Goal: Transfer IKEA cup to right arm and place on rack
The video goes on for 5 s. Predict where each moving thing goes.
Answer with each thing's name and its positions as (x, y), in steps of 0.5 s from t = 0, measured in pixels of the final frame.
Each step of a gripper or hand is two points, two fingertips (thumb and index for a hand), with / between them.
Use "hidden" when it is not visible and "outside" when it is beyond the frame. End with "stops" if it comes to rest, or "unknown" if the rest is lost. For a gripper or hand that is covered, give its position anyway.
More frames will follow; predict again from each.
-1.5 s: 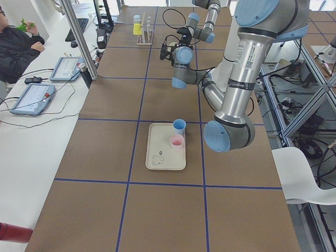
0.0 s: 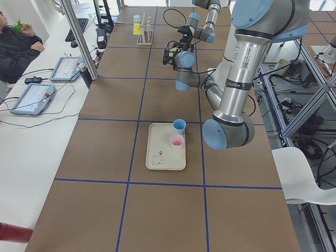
cream white cup: (177, 51) (177, 51) (177, 51) (177, 51) (175, 51) (170, 52) (165, 48) (158, 41) (152, 30) (149, 15) (151, 11)
robot's left gripper: (174, 60)/(174, 60) (175, 60)/(175, 60) (176, 60)/(176, 60) (176, 60)/(176, 60) (175, 65)/(177, 56) (173, 71)/(176, 58) (168, 84)/(172, 70) (160, 103)/(166, 90) (155, 116)/(164, 103) stops
robot's right gripper: (185, 58)/(174, 56) (185, 58)/(174, 56) (185, 58)/(174, 56) (184, 58)/(176, 57) (184, 58)/(176, 57) (177, 57)/(170, 54) (168, 57)/(161, 53) (159, 49)/(153, 43) (154, 31)/(148, 25) (152, 14)/(147, 9) (154, 9)/(149, 6)

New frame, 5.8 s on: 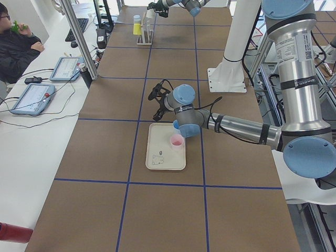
cream white cup: (150, 15) (149, 17) (149, 21) (149, 23) stops
robot's left gripper: (155, 116)/(164, 104) (155, 116)/(164, 103) (155, 116)/(164, 103) (155, 116)/(164, 104) (155, 116)/(164, 104) (155, 116)/(164, 104) (154, 117)/(163, 104) (156, 126)/(164, 113) (163, 138)/(170, 126) (166, 147)/(173, 135) (168, 150)/(174, 139)
robot's right gripper: (153, 11)/(148, 9) (151, 13)/(146, 12) (151, 16)/(146, 16) (152, 18)/(146, 18) (152, 19)/(144, 17) (154, 28)/(146, 21) (158, 38)/(152, 30) (163, 45)/(156, 38) (170, 45)/(162, 39) stops

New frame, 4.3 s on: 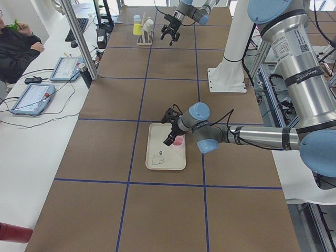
pink cup: (177, 142) (177, 142) (177, 141) (176, 141) (175, 136) (174, 132) hidden hidden hidden (173, 47) (176, 48)
robot's left gripper: (165, 143)/(172, 131) (167, 150)/(174, 139) (170, 147)/(173, 142) (171, 146)/(173, 143) (172, 144)/(172, 143) (170, 134)/(170, 133) (165, 107)/(166, 107) (162, 77)/(162, 77) (168, 56)/(168, 56) (174, 55)/(174, 55) (176, 56)/(176, 56)
robot's right gripper: (170, 45)/(162, 40) (170, 46)/(162, 41) (170, 46)/(162, 41) (170, 47)/(162, 41) (171, 47)/(162, 42) (171, 51)/(163, 46) (172, 53)/(164, 49) (176, 57)/(166, 53) (180, 57)/(169, 54) (183, 56)/(171, 54) (183, 57)/(172, 54)

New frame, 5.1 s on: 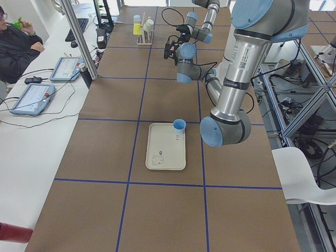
pink cup: (177, 48) (176, 49) (176, 49) (174, 51) (168, 54) (160, 53) (150, 42) (147, 32) (145, 21) (145, 17) (146, 16)
robot's left gripper: (176, 56)/(176, 56) (175, 57)/(175, 57) (175, 58)/(175, 58) (174, 60)/(175, 54) (170, 72)/(172, 58) (167, 86)/(171, 73) (163, 98)/(169, 85) stops
robot's right gripper: (183, 57)/(172, 54) (185, 57)/(173, 55) (183, 58)/(174, 56) (183, 57)/(174, 56) (175, 59)/(168, 56) (165, 59)/(159, 55) (154, 46)/(148, 40) (149, 33)/(142, 28) (147, 18)/(141, 15) (148, 11)/(142, 11) (149, 11)/(143, 11)

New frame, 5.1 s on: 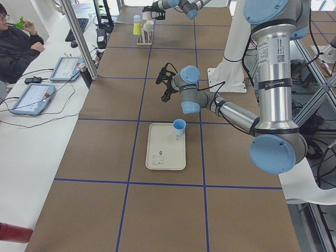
pink cup: (146, 15) (147, 17) (148, 19) (148, 21) (148, 23) (148, 25) (149, 27) (149, 29) stops
robot's left gripper: (163, 98)/(168, 85) (162, 98)/(168, 85) (162, 98)/(168, 85) (163, 98)/(168, 85) (162, 98)/(168, 85) (162, 98)/(168, 85) (162, 98)/(168, 85) (162, 98)/(168, 85) (162, 98)/(168, 85) (163, 104)/(169, 91) (161, 113)/(167, 101)
robot's right gripper: (149, 11)/(143, 11) (149, 13)/(144, 12) (150, 15)/(144, 14) (150, 15)/(145, 15) (151, 16)/(145, 16) (151, 18)/(146, 18) (151, 19)/(146, 19) (152, 19)/(146, 19) (152, 19)/(145, 18) (154, 24)/(147, 19) (159, 35)/(152, 26)

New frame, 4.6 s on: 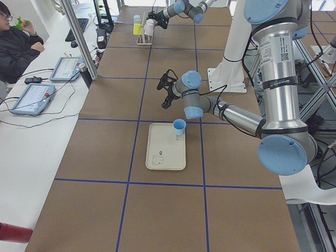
blue cup: (180, 127) (180, 127) (180, 127) (180, 127) (180, 127) (180, 127) (177, 121) (174, 116) (174, 100) (177, 75) (178, 57)
hand on the left: (22, 25)/(23, 20) (21, 25)/(22, 20) (21, 25)/(22, 21) (20, 25)/(22, 21) (20, 25)/(22, 21) (20, 25)/(22, 21) (21, 25)/(22, 21) (22, 25)/(23, 21) (22, 29)/(22, 25) (21, 37)/(19, 33) (20, 43)/(18, 38)
robot's left gripper: (163, 105)/(169, 93) (161, 114)/(167, 102) (162, 123)/(167, 111) (168, 126)/(173, 114) (172, 132)/(177, 120) (174, 131)/(177, 123) (175, 127)/(176, 127) (173, 122)/(173, 122) (170, 97)/(170, 97) (173, 72)/(173, 72) (175, 62)/(175, 62)
robot's right gripper: (155, 25)/(147, 19) (159, 37)/(152, 27) (164, 44)/(158, 36) (172, 51)/(165, 45) (176, 53)/(168, 48) (176, 54)/(167, 49) (176, 54)/(167, 49) (176, 55)/(168, 50) (179, 59)/(170, 54) (184, 62)/(174, 58) (187, 62)/(176, 60)

